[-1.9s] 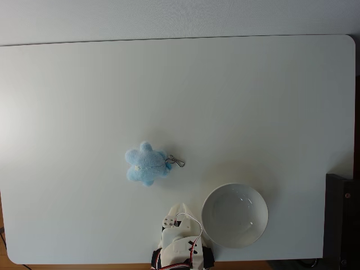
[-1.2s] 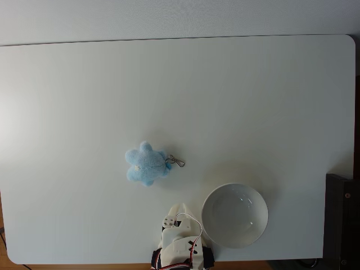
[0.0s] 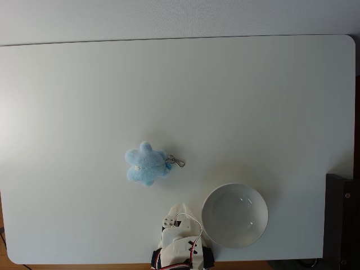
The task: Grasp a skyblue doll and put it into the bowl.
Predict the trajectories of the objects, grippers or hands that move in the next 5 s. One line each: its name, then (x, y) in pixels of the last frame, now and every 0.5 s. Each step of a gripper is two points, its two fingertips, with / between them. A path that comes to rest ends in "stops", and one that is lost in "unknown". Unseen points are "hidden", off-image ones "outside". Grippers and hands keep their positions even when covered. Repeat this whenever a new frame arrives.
gripper: (182, 189)/(182, 189) (182, 188)/(176, 188) (184, 176)/(153, 177) (183, 180)/(148, 180) (181, 167)/(139, 168) (160, 130)/(121, 134) (143, 140)/(111, 147) (140, 141)/(113, 149) (145, 143)/(118, 150) (154, 144)/(116, 155) (158, 148)/(126, 157)

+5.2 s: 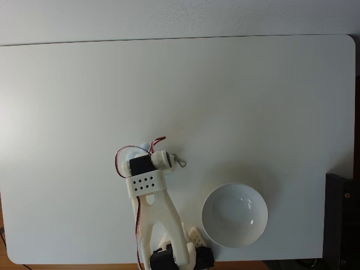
sky-blue plush doll keychain: (150, 164) (150, 165) (151, 165) (150, 157) (155, 172) (180, 192) (211, 211) (241, 231) (231, 228) (238, 238) (235, 228)
gripper: (159, 148)/(133, 155) (157, 148)/(146, 151) (157, 147)/(151, 148) (150, 137)/(143, 139) (150, 152)/(142, 154) (190, 173)/(181, 172) (228, 199)/(219, 195) (266, 226)/(259, 219) (255, 223)/(250, 217) (264, 236)/(260, 229) (266, 237)/(248, 207)

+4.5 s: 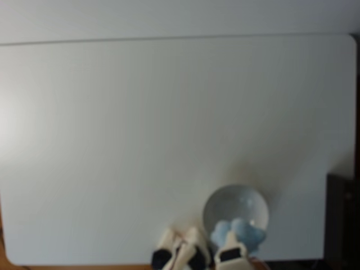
sky-blue plush doll keychain: (238, 238) (235, 228) (231, 217) (228, 207) stops
gripper: (264, 236)/(260, 229) (266, 237)/(248, 207) (269, 240)/(241, 194) (275, 234)/(253, 202) (249, 173)/(249, 173) (162, 170)/(162, 170) (179, 180)/(179, 180) stops

